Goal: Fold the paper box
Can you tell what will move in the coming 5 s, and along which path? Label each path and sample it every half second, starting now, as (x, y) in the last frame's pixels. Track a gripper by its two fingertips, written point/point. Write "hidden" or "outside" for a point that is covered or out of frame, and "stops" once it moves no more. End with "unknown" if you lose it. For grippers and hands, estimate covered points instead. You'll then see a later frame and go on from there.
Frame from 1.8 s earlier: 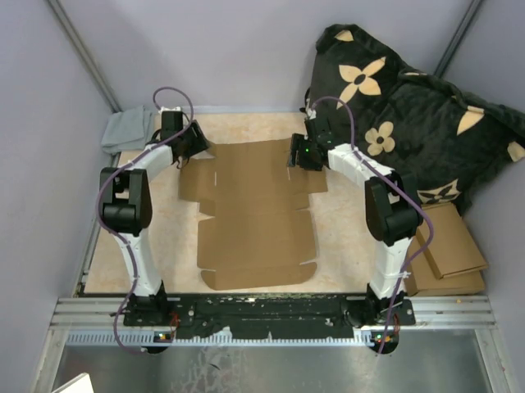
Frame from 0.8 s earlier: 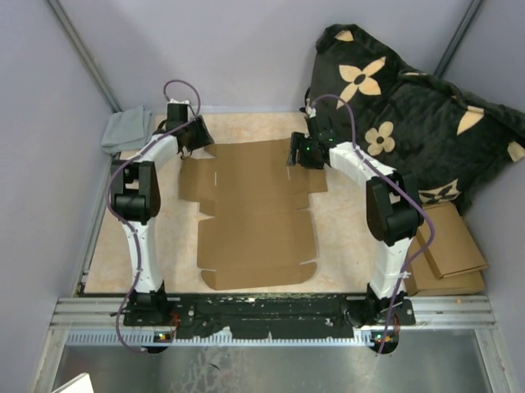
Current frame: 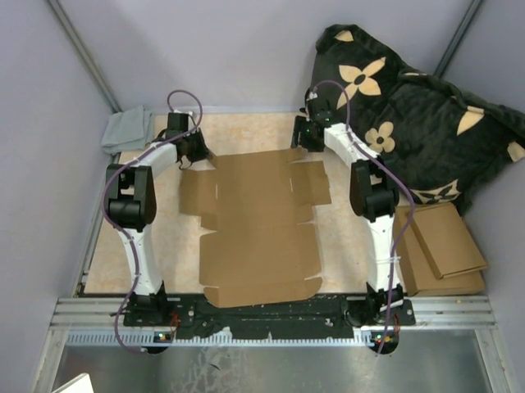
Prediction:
robot's left gripper: (211, 156)/(211, 156) (212, 157)/(212, 157) (213, 159)/(213, 159) (216, 158)/(217, 158) (216, 155)/(220, 153) (221, 156)/(226, 155) (227, 161)/(230, 159) (217, 154)/(226, 151) (202, 194)/(212, 190) (202, 151)/(203, 150) (210, 154)/(210, 153)
robot's right gripper: (292, 148)/(307, 150) (292, 153)/(305, 154) (287, 160)/(296, 160) (278, 165)/(287, 164) (281, 155)/(291, 154) (276, 153)/(286, 152) (271, 163)/(281, 162) (276, 160)/(289, 159) (301, 201)/(315, 201) (310, 215)/(311, 215) (311, 217)/(312, 217)

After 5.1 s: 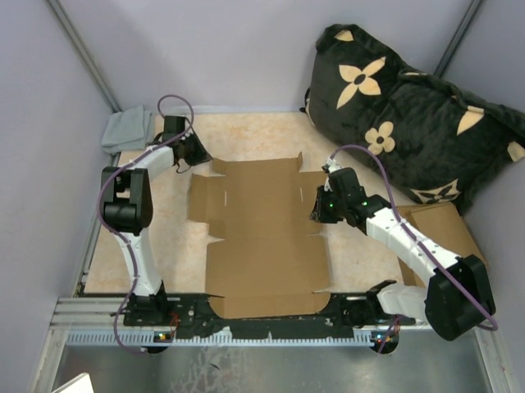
robot's left gripper: (210, 158)/(211, 158) (223, 154)/(224, 154) (238, 160)/(239, 159) (233, 162)/(237, 160) (208, 167)/(215, 163) (205, 210)/(213, 206) (209, 216)/(216, 211) (214, 214)/(220, 210) (225, 216)/(230, 212) (212, 215)/(219, 211) (207, 222)/(214, 218)
robot's right gripper: (311, 217)/(313, 217) (309, 221)/(311, 221) (308, 224)/(310, 224) (305, 220)/(310, 220) (305, 215)/(320, 215) (310, 220)/(325, 221) (304, 223)/(317, 224) (294, 219)/(306, 220) (284, 221)/(295, 221) stops

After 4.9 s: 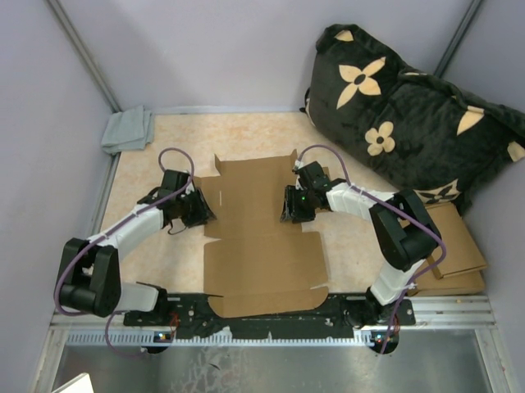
brown cardboard box blank: (261, 235) (261, 235) (261, 235) (261, 235) (262, 234) (262, 234) (261, 233) (260, 228) (258, 217) (263, 224) (263, 228)
robot's left gripper: (207, 221)/(215, 217) (202, 222)/(210, 218) (215, 219)/(221, 216) (230, 222)/(236, 219) (220, 180)/(228, 176) (209, 149)/(217, 146) (214, 155)/(221, 154) (219, 159)/(219, 159) (211, 138)/(211, 138) (215, 157)/(215, 157) (214, 160)/(214, 160)
robot's right gripper: (282, 220)/(292, 221) (282, 220)/(292, 221) (282, 220)/(292, 221) (282, 220)/(293, 221) (287, 195)/(300, 194) (300, 175)/(314, 174) (302, 179)/(315, 178) (301, 180)/(315, 180) (302, 165)/(316, 164) (311, 160)/(326, 158) (313, 167)/(327, 166)

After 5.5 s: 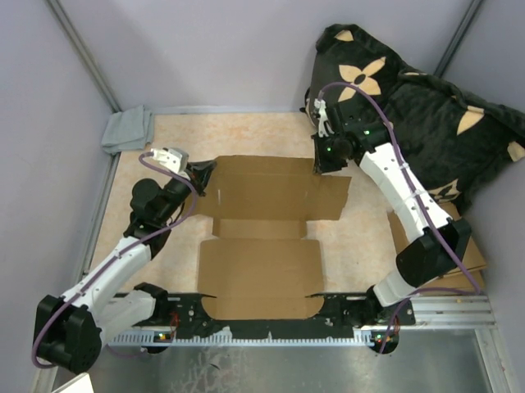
brown cardboard box blank: (263, 232) (263, 233) (280, 205) (279, 200) (272, 200) (270, 201) (269, 201) (267, 201) (262, 201) (253, 195) (252, 194)
robot's left gripper: (215, 161)/(215, 161) (195, 141)/(217, 148) (212, 147)/(212, 147) (215, 159)/(217, 160) (214, 168)/(218, 169) (214, 176)/(218, 176) (220, 182)/(226, 182) (216, 183)/(220, 183) (210, 182)/(213, 182) (208, 165)/(208, 165) (206, 154)/(206, 154)
robot's right gripper: (316, 172)/(316, 172) (314, 173)/(314, 173) (309, 134)/(309, 134) (307, 150)/(307, 150) (294, 137)/(294, 137) (290, 141)/(290, 141) (290, 141)/(290, 141) (291, 141)/(291, 141) (296, 149)/(296, 149) (296, 151)/(296, 151) (301, 150)/(301, 150)

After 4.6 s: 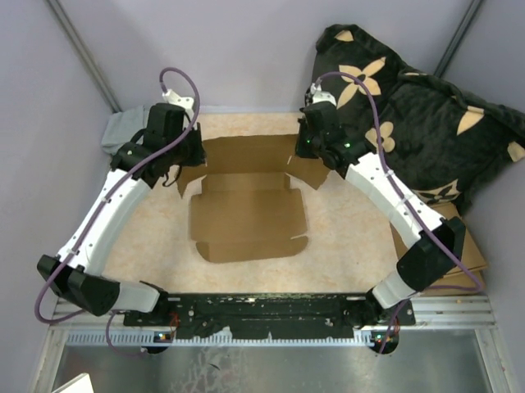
brown cardboard box blank: (250, 193) (251, 200) (255, 216) (258, 223) (255, 227) (253, 236) (251, 240) (249, 241) (247, 240) stops
robot's left gripper: (206, 154)/(206, 154) (204, 163)/(204, 163) (202, 177)/(202, 177) (210, 170)/(210, 170) (209, 178)/(209, 178) (207, 185)/(207, 185) (206, 186)/(206, 186) (203, 189)/(203, 189) (204, 191)/(204, 191) stops
robot's right gripper: (297, 147)/(297, 147) (301, 157)/(301, 157) (309, 171)/(309, 171) (301, 171)/(301, 171) (298, 167)/(298, 167) (294, 186)/(305, 183) (313, 182)/(334, 178) (335, 194)/(347, 196) (309, 200)/(318, 198) (293, 211)/(303, 207) (289, 213)/(301, 206)

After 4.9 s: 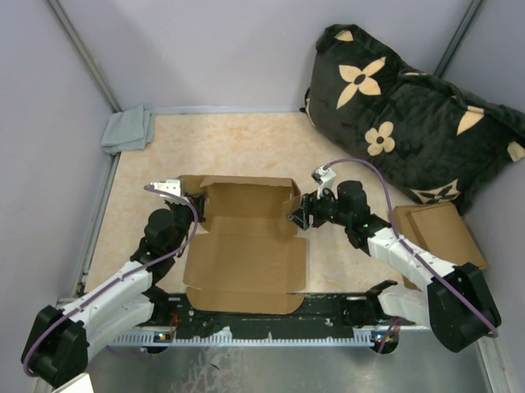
robot's left gripper: (205, 193)/(205, 193) (206, 195)/(206, 195) (207, 197)/(207, 197) (206, 198)/(206, 198) (205, 200)/(205, 200) (206, 200)/(206, 200) (205, 200)/(205, 200) (208, 201)/(208, 201) stops
robot's right gripper: (289, 215)/(300, 208) (285, 203)/(296, 196) (283, 201)/(296, 192) (281, 194)/(290, 189) (278, 199)/(291, 193) (274, 206)/(289, 198) (277, 208)/(286, 202) (277, 219)/(295, 209) (275, 228)/(291, 216) (281, 223)/(293, 215) (291, 213)/(296, 211)

